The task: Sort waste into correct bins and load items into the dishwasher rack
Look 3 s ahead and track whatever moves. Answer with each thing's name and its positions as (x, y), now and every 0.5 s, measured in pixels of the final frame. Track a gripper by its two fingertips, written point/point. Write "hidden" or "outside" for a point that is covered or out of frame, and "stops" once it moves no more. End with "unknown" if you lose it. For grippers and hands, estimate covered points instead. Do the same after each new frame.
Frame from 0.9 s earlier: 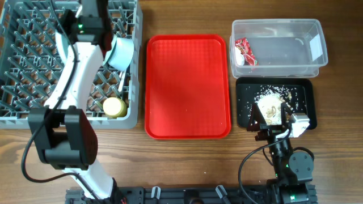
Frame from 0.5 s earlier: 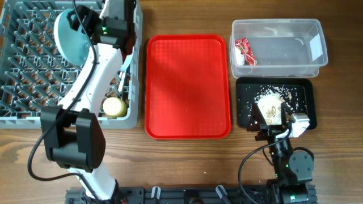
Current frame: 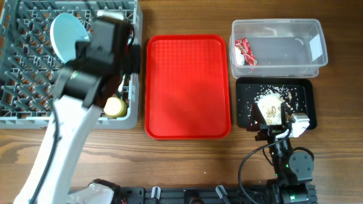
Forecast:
robot's left gripper: (91, 50)/(128, 52) (101, 94)/(139, 98) (83, 85)/(123, 88) (109, 97)/(140, 105) (117, 108)/(144, 114) stops

